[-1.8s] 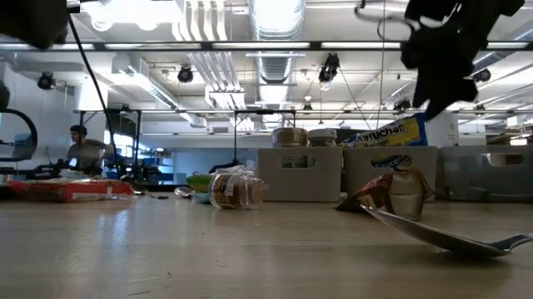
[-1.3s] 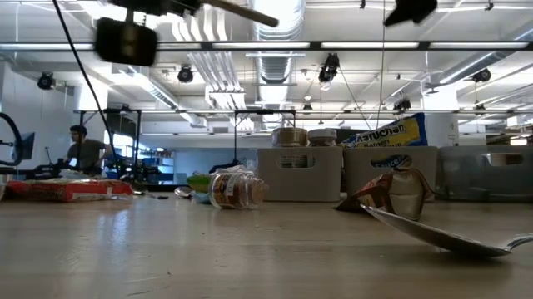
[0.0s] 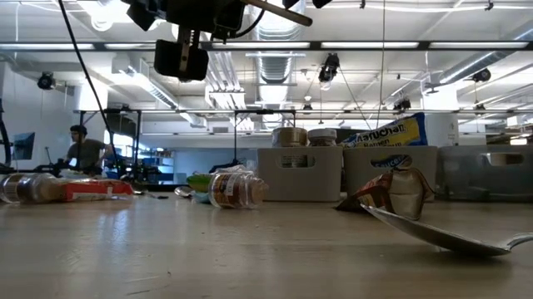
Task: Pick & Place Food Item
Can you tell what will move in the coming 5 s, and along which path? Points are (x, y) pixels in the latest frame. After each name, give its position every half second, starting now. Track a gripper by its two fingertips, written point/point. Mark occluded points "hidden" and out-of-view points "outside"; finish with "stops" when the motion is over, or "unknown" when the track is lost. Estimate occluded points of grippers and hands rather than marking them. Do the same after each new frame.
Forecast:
large metal spoon: (250, 2) (271, 2) (275, 1) (287, 1) (275, 42) (338, 67) (402, 91) (439, 112) (462, 127) (471, 133) (472, 137)
robot's right gripper: (318, 10)/(290, 10) (304, 16)/(297, 17) (303, 12)/(303, 12) (312, 13)/(311, 14) (333, 41)/(333, 41) (374, 58)/(374, 58) (441, 89)/(441, 89) (476, 108)/(476, 108) (497, 121)/(497, 121) (505, 128)/(505, 128) (511, 131)/(511, 131)

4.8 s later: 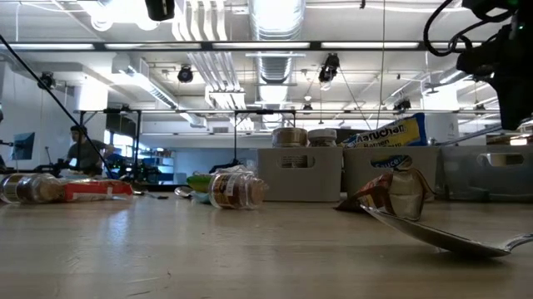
large metal spoon: (472, 135) (473, 139) (473, 143) (473, 151) (473, 158) (473, 159) (475, 168) (479, 181) (481, 189) stops
robot's left gripper: outside outside outside outside outside outside outside outside (188, 21)/(192, 8) (159, 97)/(167, 90) (145, 142)/(151, 140)
robot's right gripper: (510, 129)/(510, 129) (512, 134)/(512, 134) (505, 140)/(505, 140) (495, 150)/(495, 150) (494, 160)/(494, 160) (496, 161)/(496, 161) (494, 164)/(501, 159) (495, 162)/(507, 154) (484, 127)/(489, 126) (450, 82)/(453, 83) (430, 71)/(434, 73)

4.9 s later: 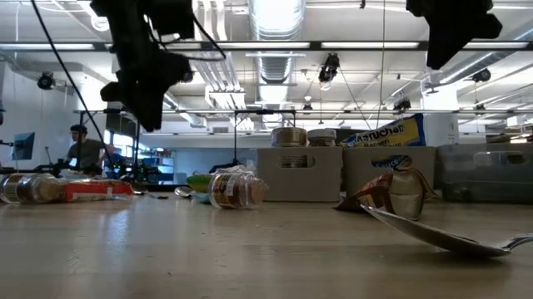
clear plastic bottle: (32, 189) (32, 189) (32, 189) (33, 189) (33, 189) (25, 189) (11, 189) (2, 189) hidden hidden hidden
red ramen packet: (71, 190) (71, 190) (71, 190) (71, 190) (70, 189) (64, 187) (56, 185) (67, 184) (104, 160) (148, 115) (193, 55)
robot's left gripper: (150, 132)/(156, 129) (135, 162)/(137, 162) (121, 171)/(127, 175) (126, 184)/(125, 193) (128, 186)/(121, 196) (124, 191)/(119, 197) (111, 198)/(111, 198) (119, 178)/(119, 178) (144, 125)/(144, 125) (170, 70)/(170, 70) (205, 12)/(205, 12)
robot's right gripper: (430, 68)/(434, 70) (435, 81)/(439, 83) (436, 86)/(439, 88) (432, 85)/(436, 86) (432, 83)/(435, 85) (432, 82)/(435, 84) (431, 82)/(434, 84) (430, 81)/(433, 84) (424, 80)/(427, 82) (350, 27)/(353, 36) outside/(275, 4)

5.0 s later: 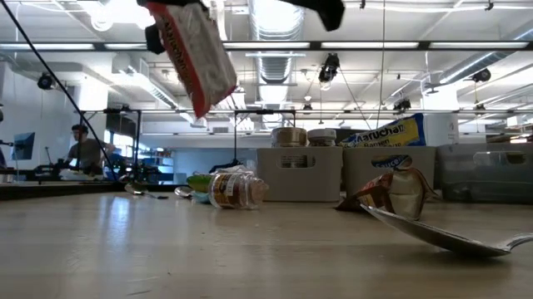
red ramen packet: (193, 55) (201, 40) (210, 29) (214, 23) (215, 20) (218, 21) (251, 26) (318, 48) (356, 80) (376, 112) (387, 129)
robot's left gripper: (205, 12)/(205, 12) outside outside outside outside outside outside outside outside stops
robot's right gripper: outside/(275, 4) outside outside outside outside outside outside (305, 16)/(305, 16) (334, 57)/(334, 57) (344, 91)/(345, 91) (357, 110)/(357, 109)

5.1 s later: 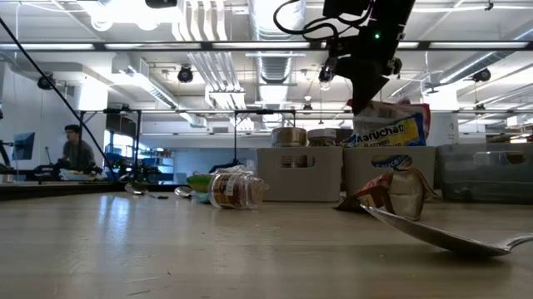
large metal spoon: (481, 189) (488, 189) (495, 190) stops
red ramen packet: (389, 131) (386, 153) (381, 159) (381, 159) (379, 160) (379, 163) (379, 169) stops
translucent gray bin: (491, 173) (497, 173) (503, 173) stops
beige plastic bin: (390, 174) (398, 174) (404, 173) stops
yellow and blue ramen packet: (388, 147) (397, 145) (403, 145) stops
robot's left gripper: outside outside outside outside outside outside outside (184, 8)/outside (139, 75)/(153, 60) (147, 119)/(157, 113) (150, 163)/(162, 161)
robot's right gripper: (356, 112)/(356, 112) (357, 133)/(357, 133) (353, 144)/(354, 144) (351, 145)/(353, 145) (343, 138)/(349, 139) (348, 126)/(357, 130) (332, 102)/(341, 108) (343, 75)/(350, 84) (363, 43)/(365, 57) (358, 49)/(361, 63) (360, 47)/(363, 61)

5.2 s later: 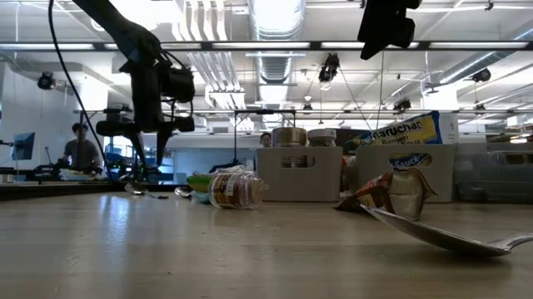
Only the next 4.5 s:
shiny metal spoon: (146, 193) (146, 193) (146, 193) (149, 188) (154, 175) hidden hidden hidden hidden hidden
robot's left gripper: (146, 167)/(158, 166) (137, 185)/(150, 185) (139, 194)/(151, 194) (147, 196)/(147, 196) (153, 184)/(153, 184) (177, 140)/(177, 140) (221, 30)/(221, 30) outside outside outside
robot's right gripper: (362, 44)/(364, 59) (363, 38)/(365, 53) (376, 23)/(374, 41) (377, 22)/(374, 41) (373, 24)/(371, 41) (336, 15)/(345, 33) outside/(293, 0) outside outside outside

